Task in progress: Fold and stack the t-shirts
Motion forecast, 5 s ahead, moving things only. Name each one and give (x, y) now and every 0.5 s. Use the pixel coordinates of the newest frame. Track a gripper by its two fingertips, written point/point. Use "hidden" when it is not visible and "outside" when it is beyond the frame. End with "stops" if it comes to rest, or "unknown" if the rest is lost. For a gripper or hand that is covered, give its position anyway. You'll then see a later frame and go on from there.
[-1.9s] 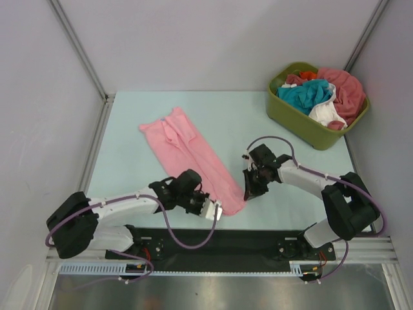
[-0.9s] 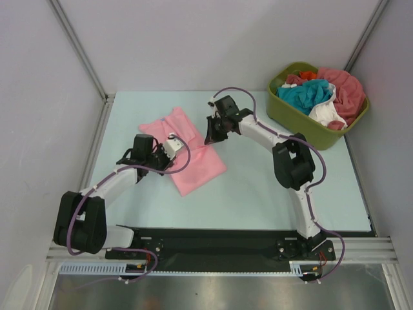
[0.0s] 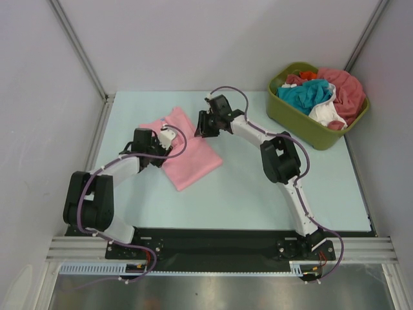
pink t-shirt: (181, 149) (181, 149) (181, 149) (181, 149) (181, 149) (183, 150) (190, 164) (192, 172) (190, 167) (188, 164) (188, 163)
robot's left gripper: (160, 154)/(165, 159) (160, 150)/(167, 159) (183, 177)/(186, 188) (182, 183)/(183, 195) (183, 180)/(185, 191) (183, 186)/(183, 186) (178, 196)/(178, 196) (167, 192)/(167, 192) (166, 154)/(166, 154) (164, 146)/(167, 149) (147, 138)/(157, 141)
robot's right gripper: (196, 135)/(203, 136) (214, 137)/(216, 136) (217, 164)/(217, 164) (219, 163)/(225, 163) (221, 166)/(224, 166) (223, 167)/(223, 167) (228, 189)/(228, 189) (224, 178)/(224, 178) (215, 142)/(215, 142) (208, 138)/(215, 140) (213, 139)/(223, 140)

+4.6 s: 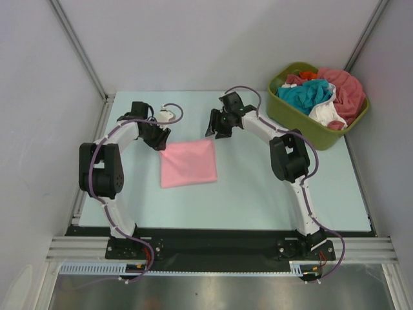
pink t-shirt: (188, 163) (188, 163) (189, 163) (191, 160) (191, 160) (188, 160) (175, 161) (141, 176) (116, 187) stops
robot's left gripper: (159, 143)/(165, 148) (151, 142)/(161, 146) (158, 145)/(167, 148) (159, 141)/(169, 143) (159, 156)/(171, 154) (173, 156)/(173, 155) (160, 154)/(160, 154) (114, 174)/(114, 174) (94, 181)/(94, 181) (82, 154)/(97, 163) (94, 166)/(94, 166)
robot's right gripper: (207, 135)/(216, 137) (210, 141)/(221, 142) (212, 144)/(212, 144) (214, 143)/(220, 144) (218, 145)/(227, 146) (223, 142)/(232, 144) (231, 140)/(241, 141) (235, 140)/(244, 141) stops

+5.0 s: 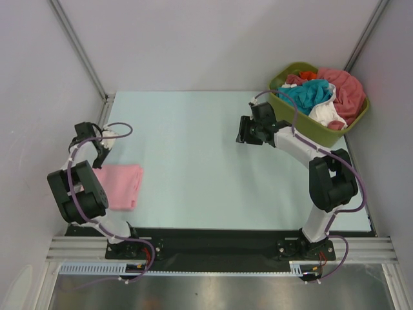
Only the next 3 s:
robot's left gripper: (94, 166)/(94, 166) (90, 169)/(90, 169) (87, 162)/(87, 162) (132, 168)/(132, 168) (132, 167)/(132, 168) (116, 130)/(137, 139) (116, 143)/(139, 150)
robot's right gripper: (237, 140)/(247, 141) (238, 140)/(248, 141) (240, 141)/(249, 142) (241, 142)/(251, 143) (244, 142)/(254, 144) (259, 131)/(274, 134) (286, 134)/(303, 139)

